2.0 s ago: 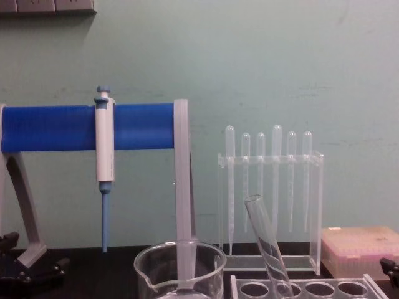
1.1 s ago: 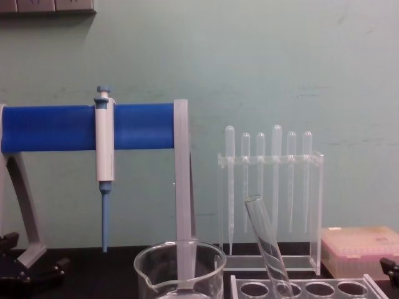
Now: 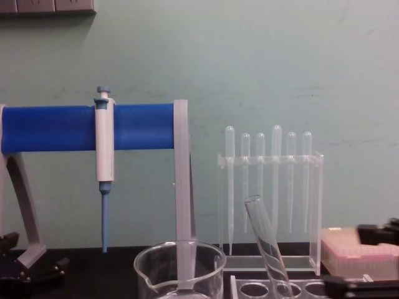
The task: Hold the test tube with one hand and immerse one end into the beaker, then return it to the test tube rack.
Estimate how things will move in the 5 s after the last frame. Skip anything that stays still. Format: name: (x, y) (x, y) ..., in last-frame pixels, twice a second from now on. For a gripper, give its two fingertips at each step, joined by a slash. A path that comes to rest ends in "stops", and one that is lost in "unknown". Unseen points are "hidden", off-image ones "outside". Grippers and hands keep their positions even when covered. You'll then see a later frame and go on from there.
glass test tube: (278, 272) (278, 272) (278, 272) (281, 258) (284, 242) (288, 214) (291, 187) (292, 182) stops
robot's right gripper: (339, 287)/(370, 235) (254, 273)/(287, 224) (235, 256)/(265, 220) (245, 239)/(258, 225) (257, 193)/(267, 186) (271, 129)/(281, 127) (271, 131)/(281, 129) stops

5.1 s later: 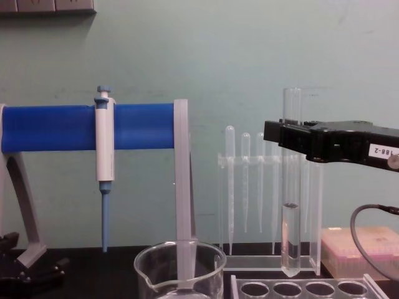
glass test tube: (292, 183) (292, 183) (292, 183) (292, 183) (292, 183) (292, 183) (292, 183) (273, 168) (224, 149) (183, 199) (179, 251)
robot's right gripper: (271, 132)/(281, 130) (271, 132)/(281, 130) (271, 132)/(281, 130) (271, 132)/(281, 130) (271, 132)/(281, 130) (271, 132)/(281, 130) (271, 132)/(281, 130) (266, 127)/(276, 124) (197, 94)/(209, 92) (157, 152)/(168, 148) (157, 211)/(168, 206)

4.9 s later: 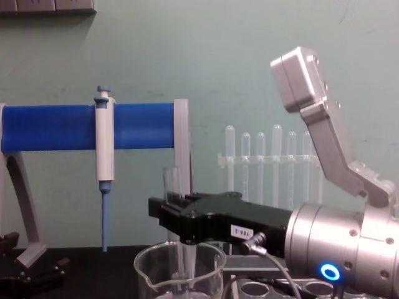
robot's right gripper: (156, 207)/(167, 202) (160, 215)/(171, 210) stops

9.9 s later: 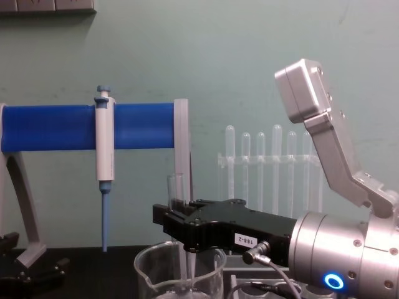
glass test tube: (181, 256) (181, 256) (181, 256) (181, 256) (181, 256) (181, 256) (181, 256) (181, 256) (181, 256) (181, 246) (212, 205)
robot's right gripper: (159, 213)/(171, 208) (160, 213)/(171, 208) (160, 213)/(171, 208) (159, 213)/(171, 208) (160, 213)/(171, 208) (160, 213)/(171, 208) (160, 213)/(171, 208) (160, 213)/(171, 208) (159, 213)/(171, 208) (160, 213)/(171, 208) (158, 127)/(170, 124)

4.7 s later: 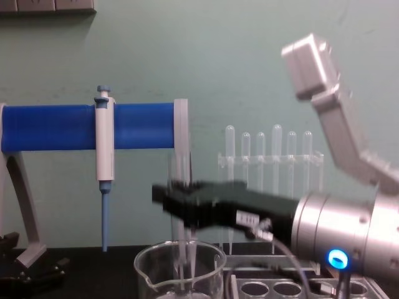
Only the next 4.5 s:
glass test tube: (181, 239) (232, 183) (276, 153) (288, 214) (283, 245) (280, 266) (279, 268) stops
robot's right gripper: (159, 197)/(170, 192) (172, 80)/(184, 78) (255, 101)/(266, 97) (264, 162)/(275, 158) (259, 199)/(270, 194) (253, 229)/(265, 221) (271, 263)/(303, 239) (376, 251)/outside outside outside

